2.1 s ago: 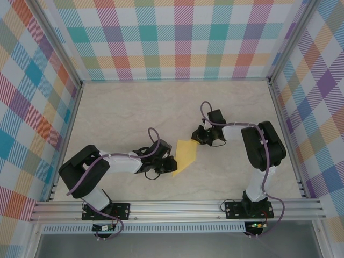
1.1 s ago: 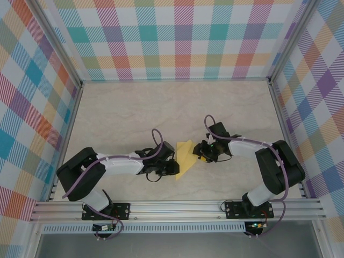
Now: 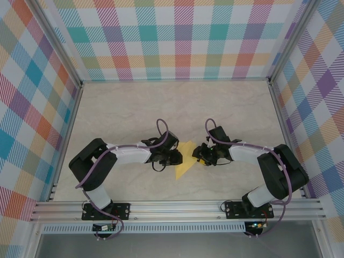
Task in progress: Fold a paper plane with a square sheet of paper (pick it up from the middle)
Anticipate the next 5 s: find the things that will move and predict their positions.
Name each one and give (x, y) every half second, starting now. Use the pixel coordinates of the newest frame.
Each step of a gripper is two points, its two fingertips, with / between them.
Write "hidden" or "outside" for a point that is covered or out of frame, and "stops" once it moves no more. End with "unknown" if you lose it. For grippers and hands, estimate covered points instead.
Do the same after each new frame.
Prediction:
yellow folded paper: (184, 157) (184, 157) (185, 157) (185, 157) (185, 157) (185, 157) (183, 157) (182, 157) (181, 157) (180, 154) (187, 145)
robot's left gripper: (176, 161)/(180, 161) (176, 161)/(180, 161) (177, 161)/(180, 161) (176, 161)/(180, 161) (176, 161)/(180, 161) (176, 161)/(179, 160) (176, 161)/(179, 161) (174, 162)/(177, 161) (173, 163)/(176, 162) (171, 161)/(174, 160) (148, 156)/(154, 154)
robot's right gripper: (193, 157)/(197, 160) (193, 158)/(197, 161) (190, 154)/(194, 158) (193, 156)/(198, 160) (191, 158)/(196, 162) (189, 154)/(193, 158) (186, 154)/(190, 157) (182, 152)/(186, 155) (180, 150)/(183, 153) (179, 152)/(179, 152) (187, 136)/(187, 136)

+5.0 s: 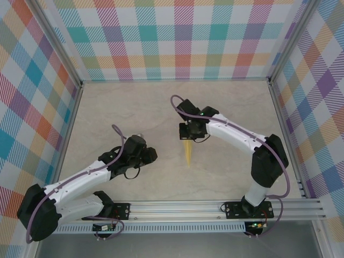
yellow folded paper: (187, 145) (192, 149) (191, 150) (188, 152) (183, 156) stops
robot's left gripper: (149, 156)/(155, 154) (136, 159)/(143, 156) (137, 163)/(144, 159) (133, 161)/(139, 157) (131, 162)/(138, 158) (132, 164)/(139, 160) (136, 162)/(143, 157) (138, 158)/(145, 153) (140, 159)/(148, 154) (148, 155)/(155, 150) (159, 154)/(167, 149)
robot's right gripper: (186, 136)/(187, 136) (191, 140)/(191, 140) (188, 142)/(189, 141) (188, 141)/(189, 141) (174, 153)/(183, 149) (169, 140)/(185, 138) (182, 151)/(187, 152) (179, 150)/(185, 152) (181, 150)/(185, 151) (183, 155)/(185, 156) (188, 160)/(190, 161)

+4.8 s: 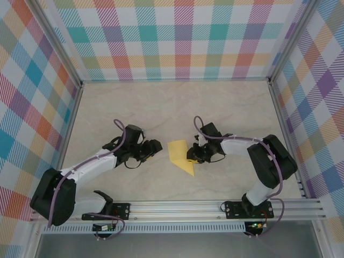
robot's left gripper: (154, 154)/(161, 149) (164, 154)/(172, 149) (167, 155)/(175, 150) (172, 153)/(177, 149) (173, 152)/(178, 148) (172, 155)/(177, 152) (174, 154)/(175, 153) (173, 150)/(173, 150) stops
robot's right gripper: (187, 159)/(189, 160) (188, 160)/(190, 161) (188, 160)/(190, 161) (188, 160)/(190, 161) (188, 159)/(191, 160) (188, 159)/(191, 160) (188, 158)/(192, 160) (188, 153)/(196, 153) (180, 169)/(187, 163) (181, 167)/(185, 162) (181, 166)/(185, 162)

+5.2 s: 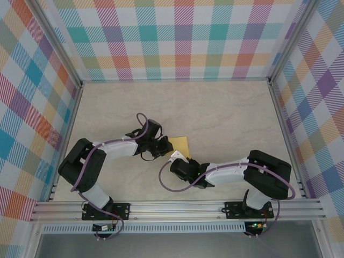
robot's left gripper: (172, 150)/(173, 150) (168, 151)/(172, 148) (151, 149)/(160, 143) (149, 153)/(158, 147) (150, 154)/(159, 149) (150, 155)/(159, 150) (152, 155)/(160, 150) (153, 155)/(161, 150) (154, 154)/(162, 149) (155, 154)/(162, 149) (160, 154)/(166, 150)

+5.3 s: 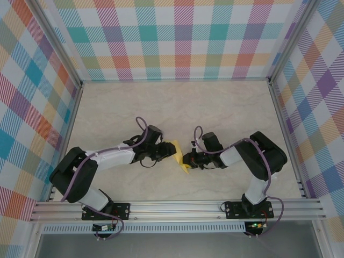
robot's left gripper: (169, 155)/(175, 152) (176, 153)/(182, 150) (177, 154)/(183, 151) (176, 149)/(183, 146) (173, 150)/(180, 147) (178, 152)/(185, 149) stops
robot's right gripper: (180, 163)/(180, 163) (180, 163)/(180, 163) (180, 163)/(180, 163) (180, 163)/(180, 163) (181, 162)/(181, 162) (181, 162)/(181, 162) (183, 162)/(184, 164) (184, 167)/(185, 167) (185, 168)/(186, 169) (186, 170)/(186, 171) (186, 171)/(188, 172)

